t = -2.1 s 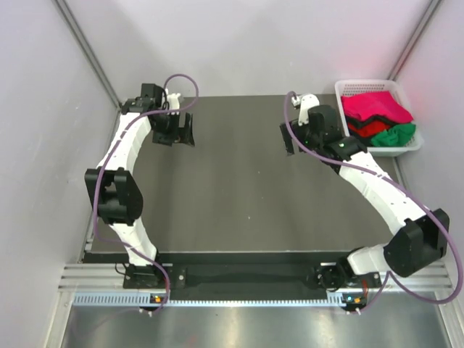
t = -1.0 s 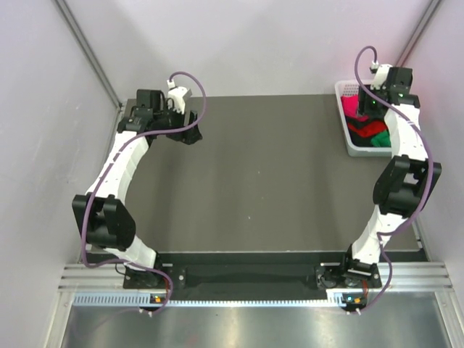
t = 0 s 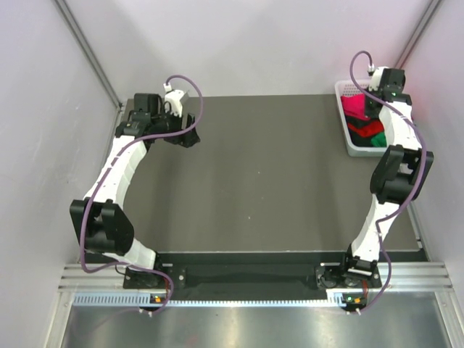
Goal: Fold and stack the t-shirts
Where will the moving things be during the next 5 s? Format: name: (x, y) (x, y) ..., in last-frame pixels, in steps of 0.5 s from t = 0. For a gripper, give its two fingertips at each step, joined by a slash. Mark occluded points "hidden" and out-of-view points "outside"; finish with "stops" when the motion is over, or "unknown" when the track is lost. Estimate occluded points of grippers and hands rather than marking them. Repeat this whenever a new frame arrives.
pink-red t-shirt: (376, 107) (330, 96) (268, 150) (246, 183) (246, 184) (246, 183) (246, 183) (247, 177) (245, 156) (235, 126) (245, 151)
robot's left gripper: (183, 133)/(199, 139) (165, 142)/(186, 147) (144, 142)/(167, 143) (149, 156)/(171, 157) (150, 159)/(171, 161) (151, 161)/(172, 163) (148, 163)/(169, 162) (146, 163)/(166, 162) (146, 162)/(166, 162) (175, 154)/(190, 159) (189, 164)/(200, 169)
robot's right gripper: (369, 113)/(369, 113) (352, 59)/(352, 59) (303, 75)/(324, 57) (268, 160)/(274, 143) (256, 183)/(259, 167) (261, 190)/(264, 174) (267, 191)/(269, 179) (268, 178)/(268, 178) (247, 85)/(247, 85) (257, 56)/(257, 56) (282, 101)/(282, 101)

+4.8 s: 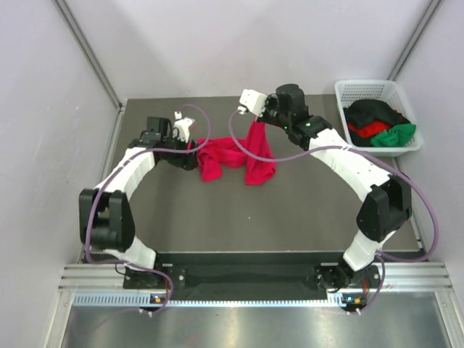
pink-red t-shirt: (241, 154) (251, 146) (251, 145) (246, 142) (235, 145) (238, 164) (250, 161) (271, 174) stops
robot's left gripper: (186, 160)/(199, 165) (190, 163)/(201, 168) (190, 154)/(196, 157) (187, 146)/(187, 146) (162, 121)/(162, 121) (223, 95)/(223, 95) (238, 113)/(238, 113) (249, 125)/(261, 137) (206, 143)/(219, 152) (202, 143)/(216, 152) (201, 141)/(215, 150)
robot's right gripper: (269, 105)/(269, 105) (297, 95)/(297, 95) (298, 96)/(298, 96) (302, 97)/(302, 97) (325, 122)/(325, 122) (301, 146)/(315, 135) (318, 138)/(335, 128) (334, 128)/(352, 117) (298, 176)/(305, 166) (296, 172)/(303, 163) (299, 171)/(301, 168)

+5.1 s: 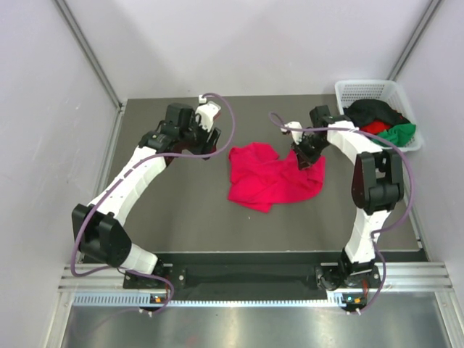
pink-red t-shirt: (274, 176) (263, 149) (276, 101) (279, 164) (281, 165) (282, 163) (272, 144) (263, 125) (249, 115) (256, 134) (263, 170)
robot's left gripper: (201, 140)/(215, 149) (182, 132)/(196, 139) (182, 130)/(196, 137) (188, 132)/(201, 140) (214, 147)/(224, 152) (218, 145)/(224, 149) (221, 141)/(221, 141) (202, 57)/(202, 57) (193, 11)/(193, 11) (251, 54)/(251, 54) (187, 168)/(187, 168)
robot's right gripper: (300, 168)/(300, 168) (283, 60)/(283, 60) (318, 23)/(318, 23) (303, 165)/(303, 165) (312, 154)/(312, 154) (315, 153)/(315, 153) (318, 148)/(318, 148) (342, 84)/(342, 84) (314, 123)/(314, 123) (313, 143)/(313, 143) (295, 160)/(302, 149)

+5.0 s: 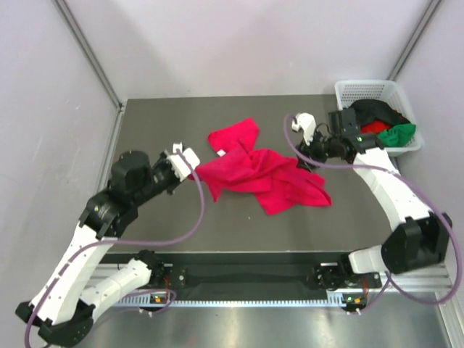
pink-red t-shirt: (263, 170) (254, 172) (250, 173) (249, 171) (248, 169) (248, 167) (249, 166) (248, 166) (247, 165) (246, 151) (260, 126)
robot's left gripper: (189, 164)/(189, 164) (170, 194)/(170, 194) (172, 201)/(172, 201) (171, 199)/(171, 199) (169, 199)/(169, 199) (169, 193)/(169, 193) (178, 185)/(178, 185) (177, 184)/(177, 184) (173, 183)/(173, 183) (165, 140)/(165, 140) (127, 75)/(127, 75)
robot's right gripper: (297, 165)/(304, 154) (265, 133)/(273, 127) (248, 133)/(256, 127) (252, 135)/(258, 131) (249, 116)/(249, 116) (261, 130)/(271, 119) (265, 200)/(266, 190) (268, 220)/(268, 210) (269, 210)/(269, 210) (286, 121)/(286, 121) (354, 57)/(354, 57)

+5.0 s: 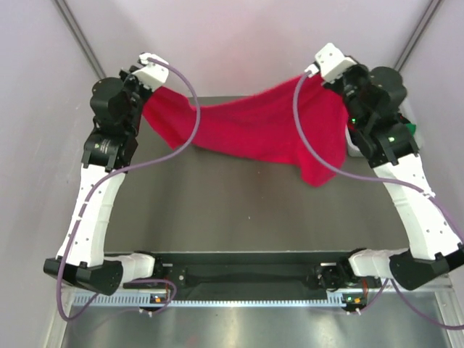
pink-red t-shirt: (260, 127) (262, 118) (255, 157) (244, 128) (235, 105) (233, 138) (232, 172) (232, 183) (232, 182) (233, 181) (235, 176)
robot's left gripper: (129, 76)/(129, 76) (119, 85)/(119, 85) (142, 143)/(142, 143) (146, 109)/(146, 109) (123, 22)/(123, 22) (111, 79)/(111, 79) (149, 208)/(149, 208) (152, 219)/(152, 219) (157, 194)/(157, 194) (163, 175)/(163, 175) (167, 156)/(167, 156)
robot's right gripper: (350, 59)/(350, 59) (367, 58)/(367, 58) (353, 121)/(353, 121) (313, 97)/(313, 97) (340, 24)/(340, 24) (352, 98)/(352, 98) (333, 192)/(333, 192) (331, 207)/(331, 207) (329, 202)/(329, 202) (324, 186)/(324, 186) (324, 179)/(324, 179)

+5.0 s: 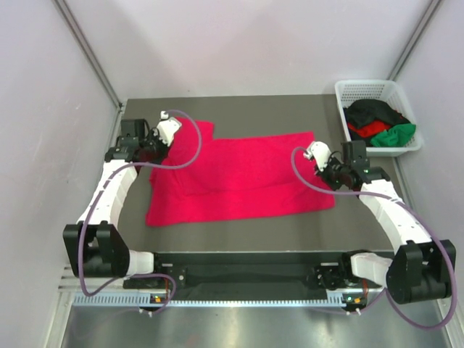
robot's left gripper: (167, 155)/(167, 155) (169, 154)/(169, 154) (169, 146)/(169, 146) (156, 133)/(176, 145) (150, 153)/(172, 165) (145, 198)/(166, 208) (143, 213)/(162, 220) (139, 212)/(159, 219) (160, 205)/(160, 205) (161, 211)/(161, 211) (159, 211)/(159, 211)
robot's right gripper: (324, 179)/(324, 179) (321, 178)/(321, 178) (325, 178)/(325, 178) (324, 177)/(332, 169) (312, 162)/(322, 151) (252, 149)/(256, 138) (215, 172)/(216, 163) (195, 182)/(196, 177) (193, 188)/(194, 184) (191, 183)/(193, 177) (188, 185)/(191, 175)

